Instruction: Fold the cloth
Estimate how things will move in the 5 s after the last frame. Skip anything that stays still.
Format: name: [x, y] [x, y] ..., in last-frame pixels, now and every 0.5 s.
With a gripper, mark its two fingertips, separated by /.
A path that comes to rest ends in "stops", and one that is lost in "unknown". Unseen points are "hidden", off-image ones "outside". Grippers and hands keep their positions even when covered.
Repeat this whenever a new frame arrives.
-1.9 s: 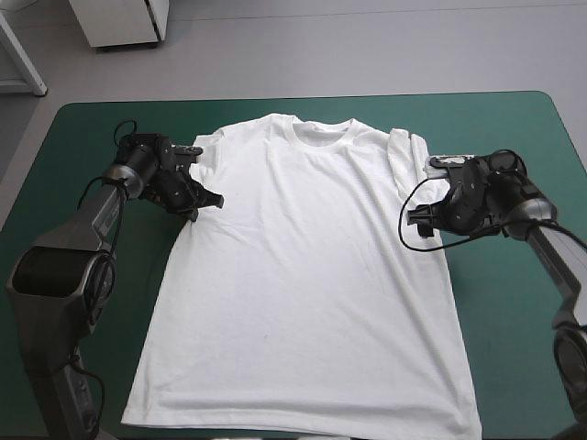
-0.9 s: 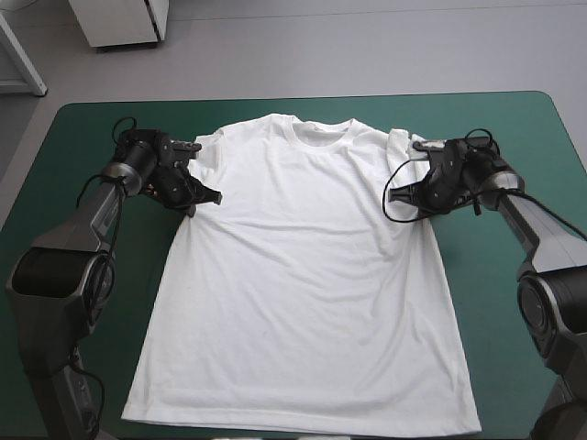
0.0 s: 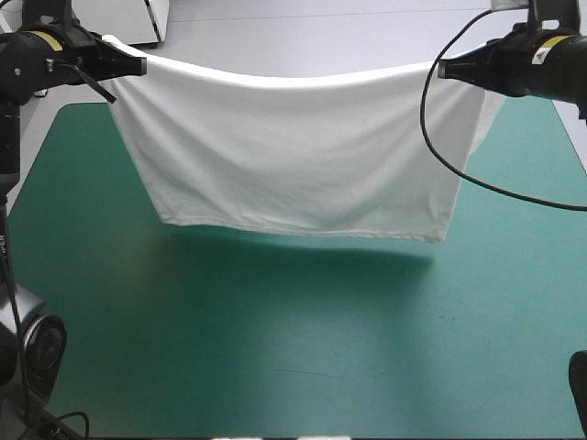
white T-shirt: [302, 148] [297, 131] [294, 79] [297, 133] [300, 186] [300, 226] [301, 256] stops
left gripper: [115, 102]/[112, 95] [122, 88]/[119, 82] [150, 65]/[146, 60] [159, 141]/[155, 137] [166, 215]/[163, 212] [159, 280]/[155, 276] [161, 328]/[136, 320] [148, 276]/[110, 270] [156, 276]/[122, 276] [156, 278]/[147, 276] [156, 270]/[152, 268]
right gripper: [479, 90]/[483, 89] [457, 56]/[461, 55] [437, 19]/[442, 18] [435, 126]/[440, 124] [433, 227]/[438, 226] [431, 273]/[438, 271] [422, 295]/[452, 294] [427, 276]/[471, 272] [443, 279]/[486, 275] stops

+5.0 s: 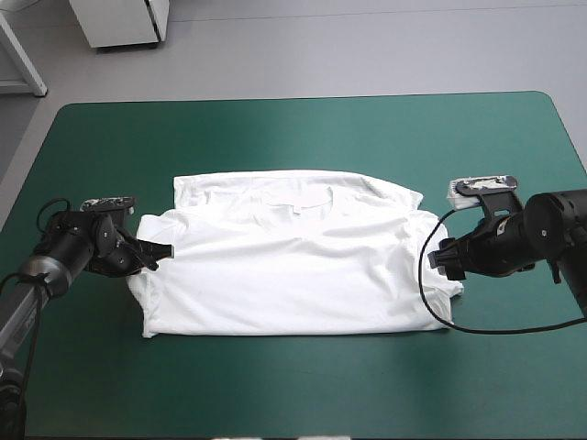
left gripper: [156, 269]/[152, 267] [182, 269]/[178, 265] [213, 273]/[179, 266] [202, 253]/[168, 241] [201, 252]/[166, 241] [201, 252]/[166, 241] [201, 252]/[166, 241] [201, 252]/[166, 241] [198, 276]/[164, 265] [194, 317]/[161, 306] [201, 335]/[168, 324]
right gripper: [446, 279]/[488, 275] [444, 273]/[486, 270] [447, 293]/[487, 289] [438, 288]/[466, 289] [441, 288]/[447, 288] [443, 294]/[448, 293] [417, 297]/[423, 296] [391, 299]/[417, 296] [395, 314]/[435, 310] [421, 339]/[462, 333] [427, 344]/[468, 339]

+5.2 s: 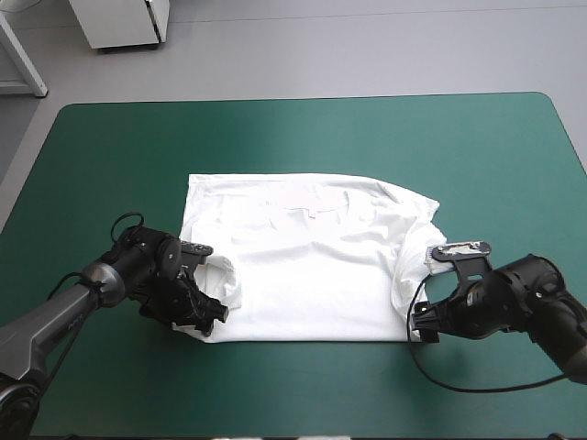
white T-shirt: [306, 258] [306, 258] [306, 258] [307, 248] [308, 212] [311, 200] [312, 199] [312, 199] [312, 199] [311, 199] [305, 199]
left gripper: [207, 335]/[174, 324] [205, 335]/[200, 331] [204, 334]/[199, 331] [200, 311]/[195, 307] [200, 225]/[195, 222] [213, 186]/[204, 183] [219, 179]/[194, 175] [235, 162]/[209, 160] [284, 199]/[275, 194] [305, 217]/[301, 214] [305, 217]/[301, 214]
right gripper: [423, 341]/[463, 335] [403, 334]/[435, 329] [415, 333]/[421, 331] [415, 310]/[419, 308] [398, 228]/[403, 227] [379, 192]/[391, 192] [378, 193]/[411, 192] [422, 183]/[458, 183] [440, 193]/[476, 197] [403, 209]/[431, 219] [389, 205]/[400, 210]

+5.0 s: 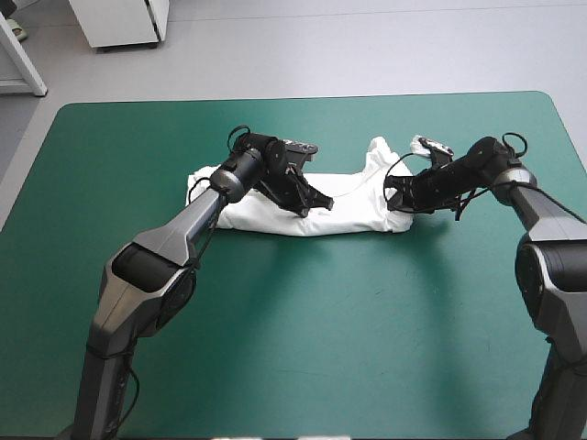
white T-shirt: [305, 199] [303, 191] [293, 190] [287, 191] [254, 195] [233, 207] [231, 207] [233, 208] [266, 209] [377, 203] [435, 205]
left gripper: [305, 217]/[301, 214] [305, 217]/[301, 214] [313, 223]/[310, 220] [260, 179]/[256, 177] [162, 280]/[158, 277] [139, 315]/[137, 313] [139, 315]/[137, 313] [139, 315]/[137, 313] [138, 317]/[135, 314] [133, 322]/[130, 319] [127, 328]/[124, 325]
right gripper: [389, 207]/[401, 212] [386, 174]/[390, 177] [339, 153]/[343, 156] [333, 153]/[337, 156] [257, 160]/[267, 161] [246, 183]/[268, 180] [302, 211]/[331, 207] [283, 216]/[305, 216] [329, 216]/[333, 214] [436, 203]/[445, 204] [482, 203]/[514, 214]

